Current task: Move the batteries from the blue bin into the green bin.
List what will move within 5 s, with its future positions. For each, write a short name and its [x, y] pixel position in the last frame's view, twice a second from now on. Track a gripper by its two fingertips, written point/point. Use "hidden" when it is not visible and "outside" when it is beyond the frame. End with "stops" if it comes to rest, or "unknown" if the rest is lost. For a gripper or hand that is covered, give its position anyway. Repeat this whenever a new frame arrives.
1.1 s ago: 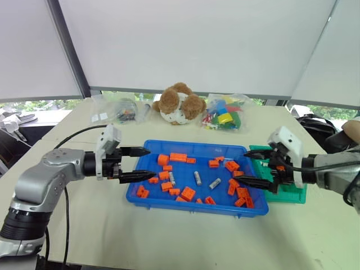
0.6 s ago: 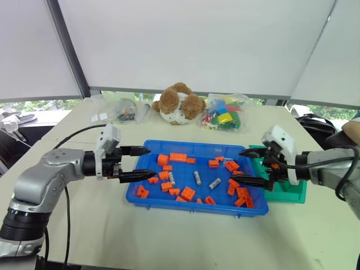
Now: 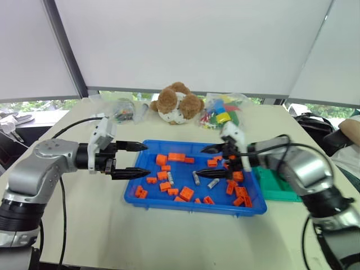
gray battery: [171, 178] [171, 178] [171, 178] [170, 178] [171, 177] [213, 166] [266, 155] [263, 161] hidden hidden hidden
gray battery: [196, 178] [196, 178] [196, 178] [196, 178] [196, 178] [196, 178] [196, 178] [196, 178] [196, 178] [199, 176] [213, 158]
left gripper: [148, 147]/[151, 172] [146, 140]/[149, 164] [145, 142]/[149, 167] [144, 149]/[147, 175] [144, 147]/[149, 174] [150, 147]/[154, 174] [156, 149]/[158, 175] [158, 150]/[159, 175] stops
right gripper: [200, 151]/[195, 173] [177, 164]/[177, 185] [171, 170]/[172, 191] [167, 170]/[169, 190] [170, 169]/[171, 185] [214, 159]/[209, 173] [272, 147]/[259, 159] [260, 144]/[245, 161] [196, 154]/[188, 177] [195, 157]/[194, 179] [208, 144]/[210, 165]

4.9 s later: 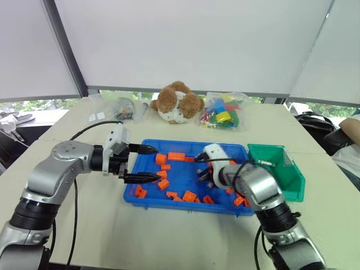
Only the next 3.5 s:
gray battery: [201, 174] [237, 165] [267, 173] [267, 173] hidden hidden hidden [266, 174]
gray battery: [214, 183] [214, 183] [214, 183] [214, 183] [214, 183] [226, 179] [247, 172] [268, 165]
right gripper: [194, 160]/[198, 180] [235, 142]/[231, 163] [268, 141]/[257, 160] [218, 152]/[219, 176] [210, 168]/[216, 190] [224, 168]/[227, 184] [249, 159]/[244, 176] [273, 150]/[262, 167]

